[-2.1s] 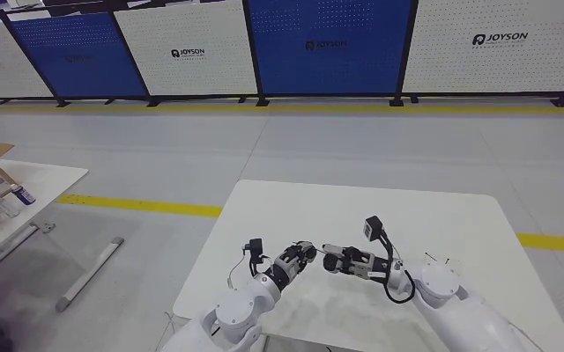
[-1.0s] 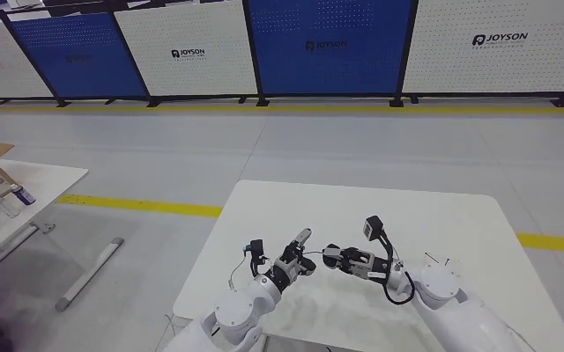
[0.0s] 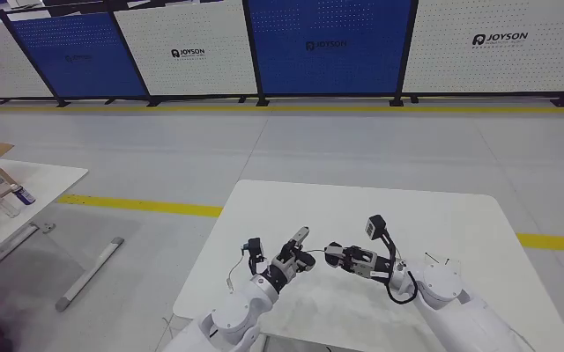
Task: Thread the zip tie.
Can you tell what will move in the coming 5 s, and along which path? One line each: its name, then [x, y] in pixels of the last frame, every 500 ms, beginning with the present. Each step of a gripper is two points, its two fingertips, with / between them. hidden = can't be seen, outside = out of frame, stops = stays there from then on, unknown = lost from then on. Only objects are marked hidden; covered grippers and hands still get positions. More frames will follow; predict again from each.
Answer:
black zip tie: [314, 251] [312, 246] [312, 247] [312, 248] [312, 249] [312, 249] [311, 248] [310, 248] [311, 251] [311, 252] [314, 232]
robot's left gripper: [308, 256]/[305, 226] [312, 241]/[311, 238] [311, 240]/[311, 240] [312, 244]/[312, 238] [312, 241]/[312, 239] [313, 242]/[313, 242] [312, 249]/[312, 235] [313, 243]/[313, 243] [311, 244]/[311, 244] [312, 247]/[312, 247] [320, 230]/[320, 230]
robot's right gripper: [324, 249]/[324, 249] [324, 249]/[324, 249] [324, 249]/[324, 249] [324, 249]/[324, 249] [324, 249]/[324, 249] [324, 249]/[324, 249] [324, 249]/[324, 249] [324, 249]/[324, 249] [335, 239]/[332, 252] [354, 235]/[343, 258] [354, 235]/[343, 258]

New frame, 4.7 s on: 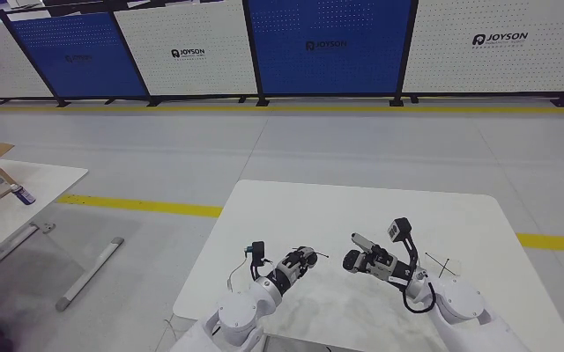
black zip tie: [311, 252] [316, 219] [312, 213] [308, 206] [315, 228] [323, 253] [327, 266] [330, 279] [324, 249] [319, 240] [315, 231]
robot's left gripper: [312, 247]/[312, 247] [317, 213]/[317, 213] [313, 206]/[313, 206] [308, 198]/[308, 198] [318, 224]/[318, 224] [325, 245]/[325, 245] [334, 265]/[334, 265] [333, 274]/[333, 274] [328, 244]/[328, 244] [329, 245]/[329, 245] [316, 224]/[316, 224]

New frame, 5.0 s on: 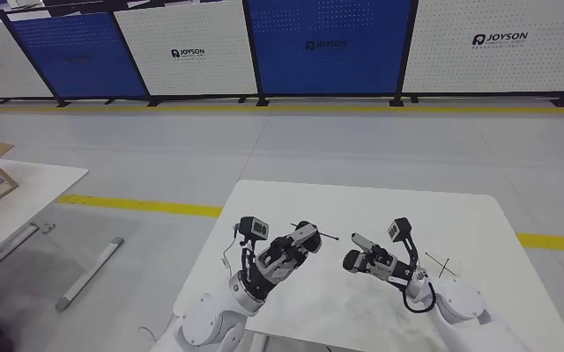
black zip tie: [315, 231] [322, 246] [329, 261] [337, 275] [333, 260] [330, 244] [329, 240] [342, 265] [350, 275] [355, 282] [353, 273]
robot's left gripper: [316, 224]/[316, 224] [336, 259]/[336, 259] [338, 270]/[338, 269] [341, 271]/[341, 270] [336, 247]/[336, 246] [335, 238]/[335, 238] [332, 233]/[332, 233] [346, 259]/[346, 259] [359, 277]/[359, 277] [360, 275]/[360, 275] [358, 267]/[358, 267]

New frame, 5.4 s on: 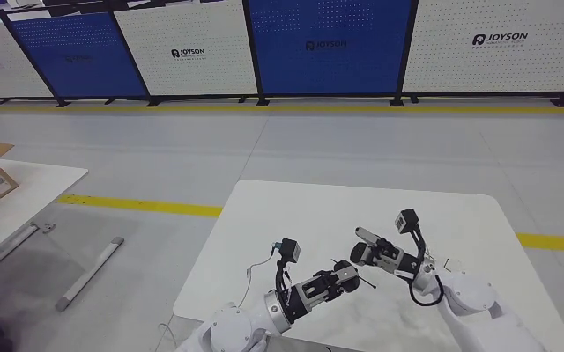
robot's right gripper: [358, 229]/[351, 251] [364, 232]/[375, 252] [364, 232]/[375, 252] [374, 236]/[406, 252] [374, 236]/[406, 250] [386, 246]/[419, 254] [392, 248]/[427, 254] [404, 263]/[440, 270] [406, 261]/[442, 268] [415, 257]/[456, 270] [415, 256]/[457, 270]

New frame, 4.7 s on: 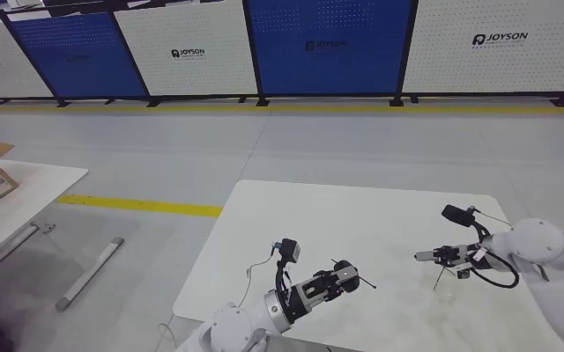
robot's right gripper: [415, 256]/[457, 270] [416, 255]/[457, 270] [419, 253]/[465, 270] [421, 253]/[471, 269] [421, 255]/[471, 270] [419, 254]/[468, 267] [430, 264]/[459, 272] [430, 267]/[458, 274] [432, 272]/[454, 277] stops

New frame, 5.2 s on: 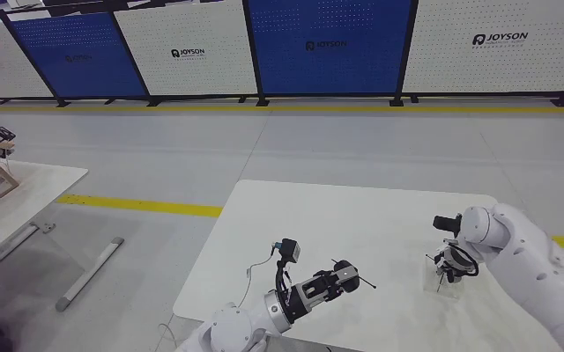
black zip tie: [353, 273] [353, 273] [353, 273] [353, 273] [353, 273] [353, 273] [354, 273] [356, 274] [357, 275] [364, 279] [370, 284]
black zip tie: [442, 275] [443, 276] [452, 262] [454, 256] [448, 245] [439, 243] [432, 242] [428, 237] [424, 232] stops
robot's left gripper: [358, 267]/[358, 267] [358, 267]/[358, 267] [358, 267]/[358, 267] [358, 267]/[358, 267] [358, 267]/[358, 267] [358, 267]/[358, 267] [358, 267]/[358, 267] [358, 267]/[358, 267] [361, 269]/[361, 269] [384, 304]/[384, 304] [382, 296]/[382, 296]
robot's right gripper: [434, 273]/[449, 276] [441, 273]/[442, 273] [449, 259]/[449, 259] [451, 253]/[451, 253] [448, 250]/[448, 250] [432, 244]/[432, 244] [430, 236]/[430, 237] [420, 230]/[421, 230] stops

